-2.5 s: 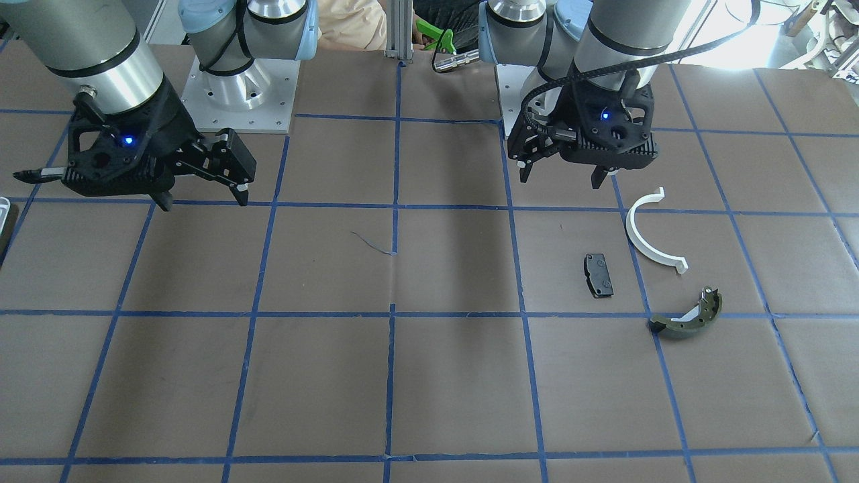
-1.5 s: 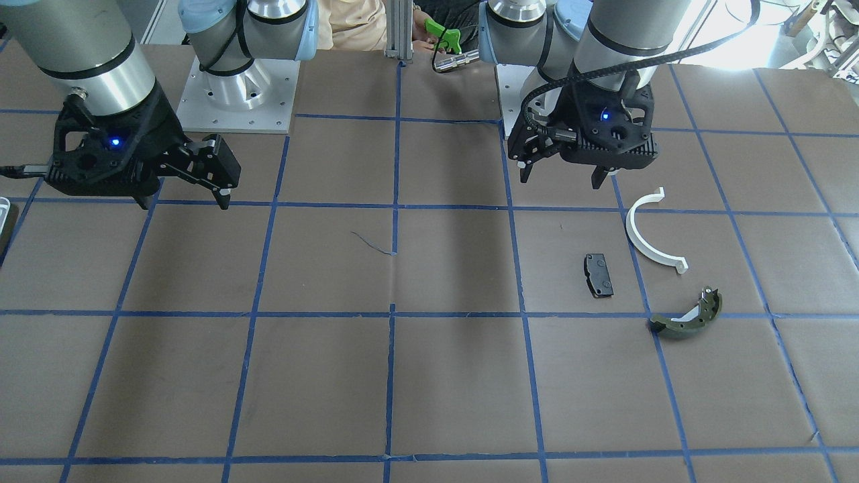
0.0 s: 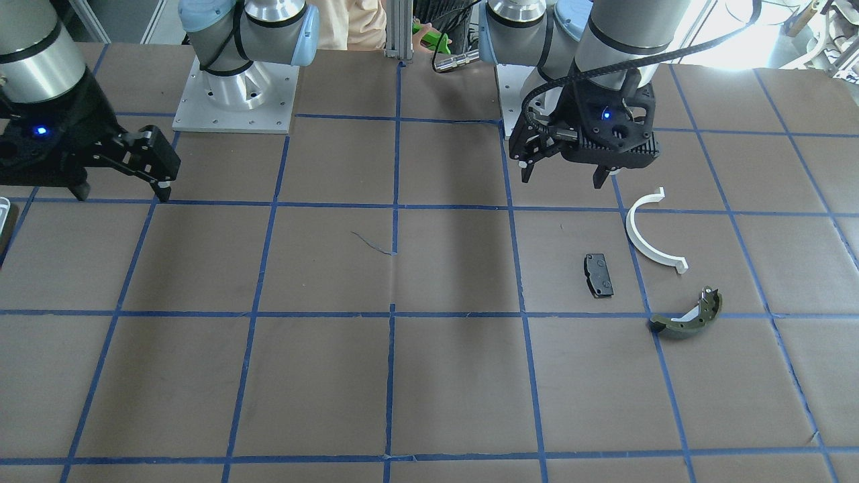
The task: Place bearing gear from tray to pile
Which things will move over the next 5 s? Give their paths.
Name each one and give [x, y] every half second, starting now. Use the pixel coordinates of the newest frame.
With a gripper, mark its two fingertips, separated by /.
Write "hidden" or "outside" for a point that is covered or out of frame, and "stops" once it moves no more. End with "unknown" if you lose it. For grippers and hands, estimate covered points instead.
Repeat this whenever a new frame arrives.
robot's right gripper: [161, 197]/[86, 196] [30, 206]/outside outside outside outside outside outside outside outside outside [10, 240]/outside

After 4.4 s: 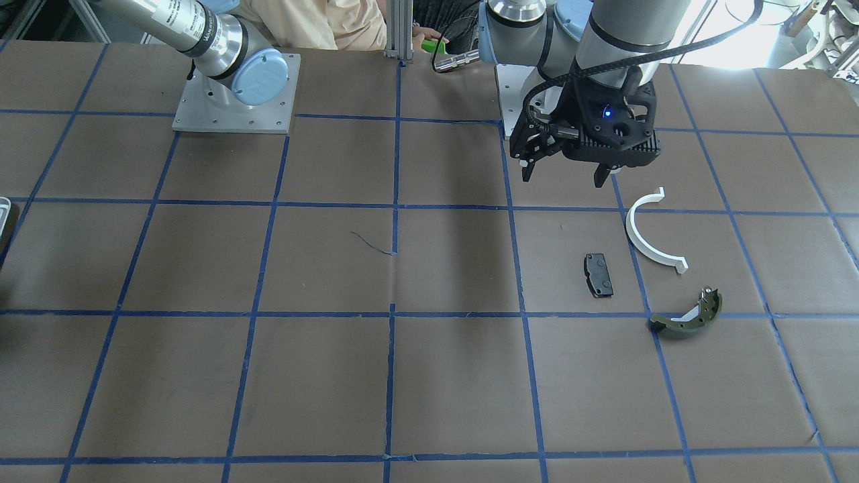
robot's left gripper: [593, 184]/[528, 179] [593, 183]/[527, 178] [592, 184]/[527, 179] [592, 191]/[527, 185] [593, 195]/[527, 189] [592, 196]/[526, 191] [586, 193]/[522, 190] [555, 190]/[496, 187] [507, 220]/[453, 208] [467, 275]/[420, 257] [432, 294]/[390, 274]
robot's right gripper: outside outside [139, 238]/[123, 239] [298, 254]/[284, 252] [378, 257]/[365, 256] [405, 262]/[391, 261] [404, 268]/[356, 266] [304, 267]/[249, 269] [183, 247]/[122, 254] [56, 241]/outside outside

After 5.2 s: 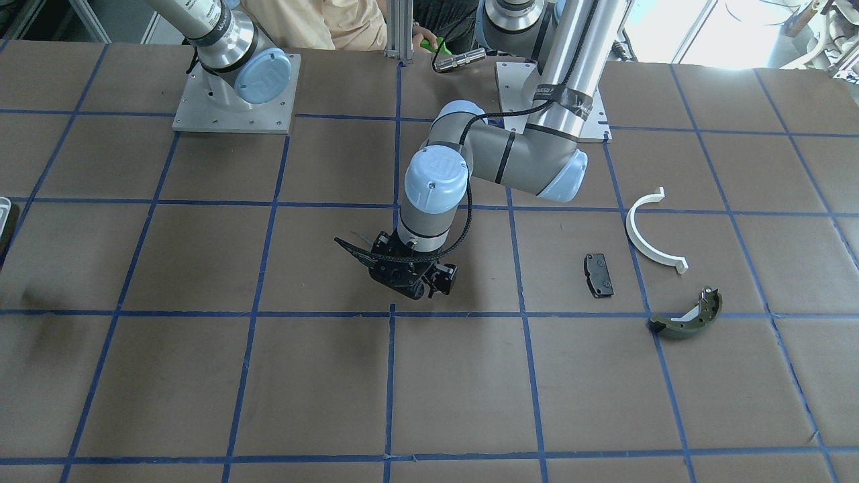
robot's left gripper: [429, 295]/[387, 274] [427, 294]/[388, 275] [423, 292]/[391, 277] [416, 290]/[392, 278] [409, 286]/[399, 281] [424, 283]/[412, 279] [479, 277]/[466, 277] [559, 265]/[546, 266] [637, 260]/[625, 259] [634, 261]/[622, 261] [630, 262]/[618, 261]
robot's right gripper: outside outside outside outside outside outside outside outside outside outside [163, 254]/[149, 253]

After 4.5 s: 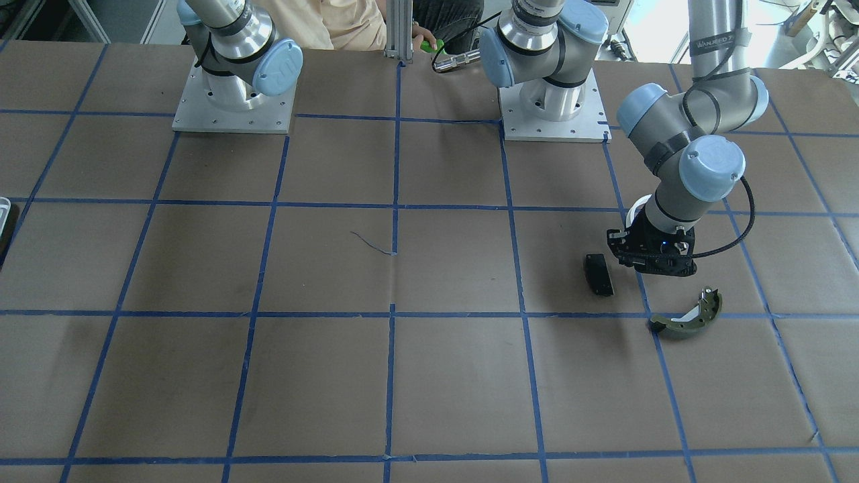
robot's left gripper: [634, 261]/[622, 261] [630, 262]/[618, 261] [641, 262]/[612, 259] [661, 267]/[614, 261] [663, 266]/[613, 262] [599, 263]/[549, 263] [521, 272]/[471, 274] [451, 274]/[404, 277] [441, 273]/[395, 274] [434, 275]/[396, 276] [422, 276]/[404, 277]
robot's right gripper: outside [165, 254]/[151, 253] [311, 250]/[298, 248] [394, 259]/[382, 257] [410, 262]/[396, 261] [383, 267]/[335, 264] [294, 243]/[234, 243] [258, 209]/[188, 210] [246, 192]/[175, 193] [239, 183]/[168, 185] [242, 184]/[174, 186]

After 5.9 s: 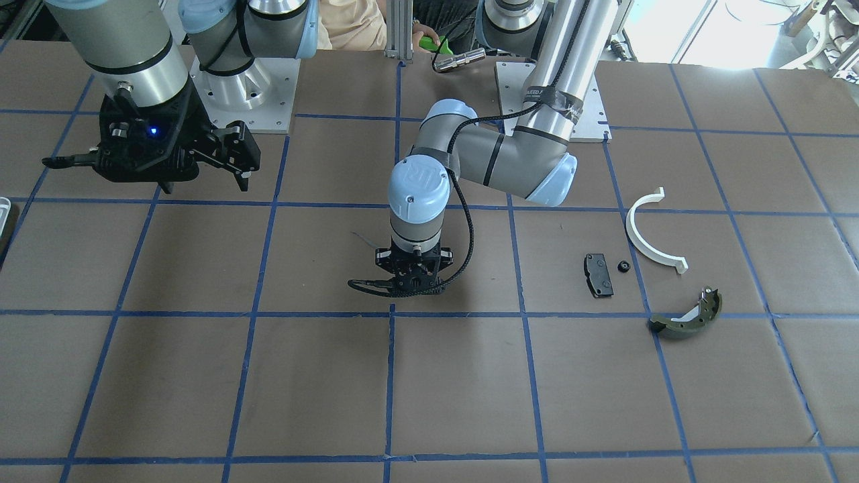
robot's left gripper: [421, 278]/[410, 279] [451, 290]/[439, 290] [515, 284]/[503, 284] [582, 274]/[570, 273] [618, 270]/[606, 269] [624, 252]/[613, 251] [620, 241]/[610, 240] [636, 244]/[604, 241] [657, 243]/[610, 240] [652, 239]/[598, 240] [611, 216]/[550, 214]

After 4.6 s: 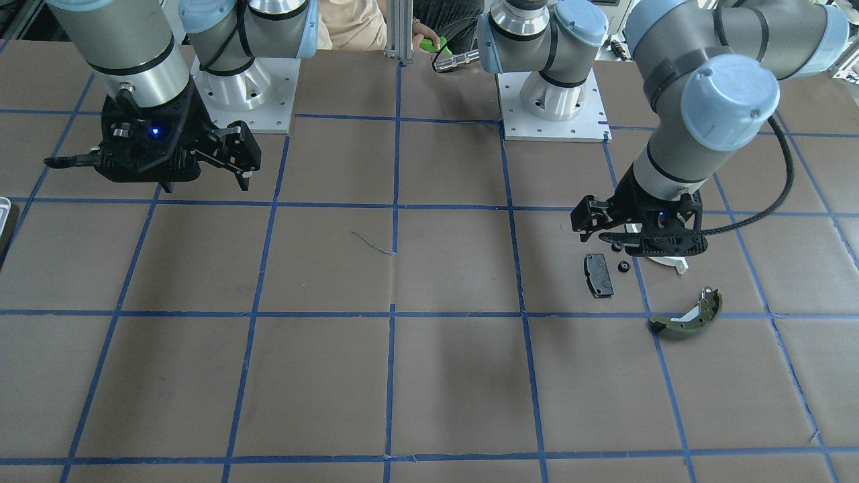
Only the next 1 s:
robot's left gripper: [640, 236]/[584, 237] [606, 203]/[543, 200] [608, 195]/[542, 191]

